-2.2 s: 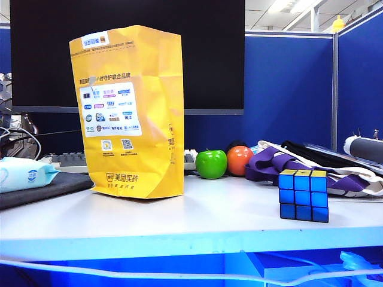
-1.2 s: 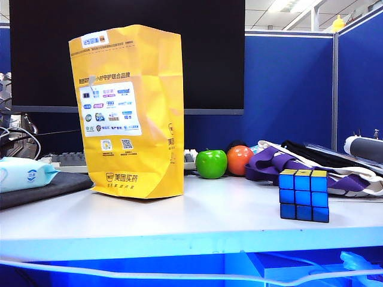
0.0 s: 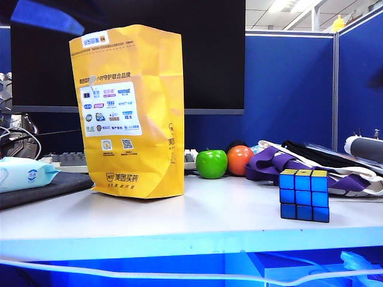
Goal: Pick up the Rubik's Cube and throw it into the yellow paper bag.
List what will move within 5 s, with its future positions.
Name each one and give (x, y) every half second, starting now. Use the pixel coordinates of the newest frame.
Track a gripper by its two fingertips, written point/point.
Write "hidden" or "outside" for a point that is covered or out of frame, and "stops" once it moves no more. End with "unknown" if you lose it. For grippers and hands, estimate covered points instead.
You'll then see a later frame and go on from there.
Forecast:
Rubik's Cube: (303, 196) (303, 196) (303, 196) (304, 196) (311, 196) (317, 196) (304, 174) (281, 130) (216, 34) (145, 3) (140, 19)
robot's left gripper: (84, 33)/(105, 23) (95, 36)/(118, 16) (102, 36)/(122, 10) (107, 32)/(124, 2) (107, 37)/(123, 2) (107, 37)/outside (107, 37)/outside (98, 37)/(123, 11) (84, 0)/outside (84, 1)/outside (84, 3)/outside
robot's right gripper: (380, 93)/outside (275, 100)/(316, 121) (279, 128)/(324, 137) (279, 154)/(330, 167) (283, 175)/(334, 183) (297, 185)/(350, 190) (304, 184)/(338, 187) (268, 120)/(294, 125) (212, 0)/(234, 17) outside/(161, 5) outside/(160, 18)

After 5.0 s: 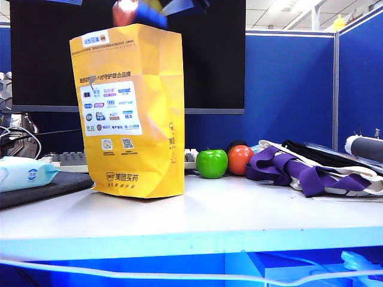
yellow paper bag: (132, 111) (123, 111) stops
robot's left gripper: (84, 3)/outside (74, 4)/outside outside outside outside outside outside outside outside outside outside
robot's right gripper: outside/(160, 18) outside outside outside (309, 64)/(309, 64) (309, 75)/(309, 75) (322, 64)/(322, 64) outside outside outside outside

